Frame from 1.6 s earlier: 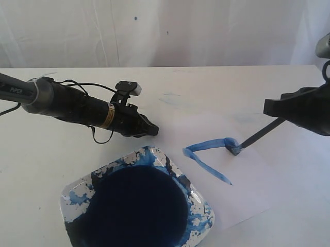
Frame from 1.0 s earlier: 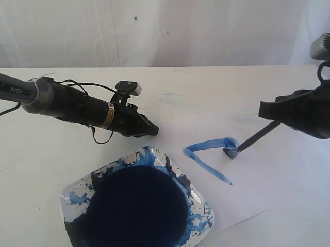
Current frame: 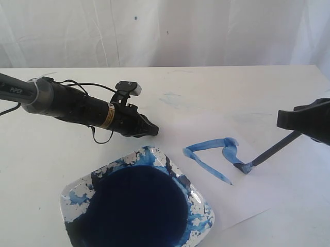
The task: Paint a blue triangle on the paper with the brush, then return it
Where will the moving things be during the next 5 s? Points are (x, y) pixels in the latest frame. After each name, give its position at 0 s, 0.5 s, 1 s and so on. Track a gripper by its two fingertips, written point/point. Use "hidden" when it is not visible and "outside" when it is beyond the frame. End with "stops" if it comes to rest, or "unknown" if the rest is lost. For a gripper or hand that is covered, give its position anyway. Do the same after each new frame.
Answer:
black paintbrush: (272, 151) (273, 153) (275, 154) (277, 127) (248, 124) (252, 116) (252, 120) (253, 123) (254, 125) (253, 131) (251, 138)
right gripper: (278, 118)/(280, 123) (283, 117)/(285, 122) (288, 116)/(290, 122) (290, 97)/(292, 102) (246, 96)/(248, 100) (244, 89)/(246, 94) (243, 91)/(245, 96) (245, 91)/(247, 96) (246, 92)/(248, 96) (244, 96)/(246, 100) (241, 102)/(243, 107)

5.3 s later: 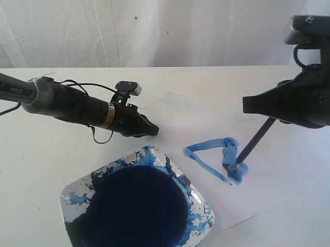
black paintbrush: (252, 143) (260, 143) (266, 133) (253, 128) (245, 125) (252, 130) (252, 136) (256, 142) (251, 128) (238, 113) (210, 118)
right gripper: (244, 104)/(246, 109) (256, 103)/(258, 108) (267, 97)/(269, 102) (245, 95)/(247, 100) (230, 94)/(232, 98) (238, 94)/(240, 98) (239, 98)/(241, 103) (244, 103)/(246, 108) (249, 90)/(251, 95) (243, 78)/(245, 83) (206, 86)/(208, 91)

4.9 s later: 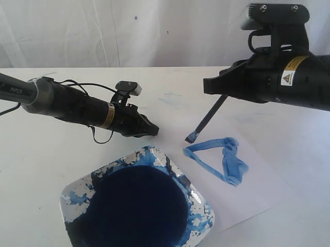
black paintbrush: (208, 116) (217, 126) (225, 135) (236, 145) (258, 153) (261, 140) (243, 122) (235, 125) (232, 122) (246, 98) (233, 99)
right gripper: (205, 85)/(207, 90) (212, 90)/(214, 95) (220, 95)/(222, 99) (230, 101)/(232, 106) (249, 110)/(251, 115) (253, 103)/(255, 108) (228, 99)/(231, 103) (215, 99)/(218, 103) (210, 94)/(213, 98) (245, 52)/(247, 58) (267, 23)/(261, 40)

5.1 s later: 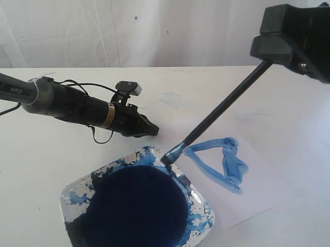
black paintbrush: (219, 111) (188, 174) (183, 175) (181, 174) (177, 173) (173, 171) (170, 180) stops
left gripper: (157, 134)/(158, 129) (157, 134)/(158, 129) (157, 134)/(158, 129) (157, 134)/(158, 129) (157, 134)/(158, 129) (157, 134)/(158, 129) (157, 134)/(158, 129) (157, 134)/(158, 129) (154, 126)/(156, 121) (152, 117)/(153, 112) (149, 108)/(150, 103)
right gripper: (263, 26)/(253, 49) (241, 85)/(223, 107) (221, 99)/(217, 122) (212, 101)/(214, 124) (211, 100)/(214, 124) (210, 98)/(214, 123) (211, 100)/(218, 117) (246, 65)/(248, 77) (275, 88)/(276, 82) (299, 128)/(301, 102) (324, 167)/(327, 121)

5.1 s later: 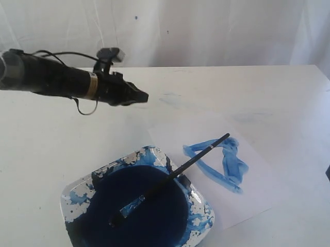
right gripper: (327, 172)/(329, 123) (311, 190)/(319, 133) (298, 204)/(311, 140) (299, 201)/(313, 138) (299, 201)/(313, 138) (299, 201)/(313, 138) (299, 201)/(313, 138) (299, 201)/(313, 138) (299, 201)/(313, 138) (299, 201)/(313, 138) outside

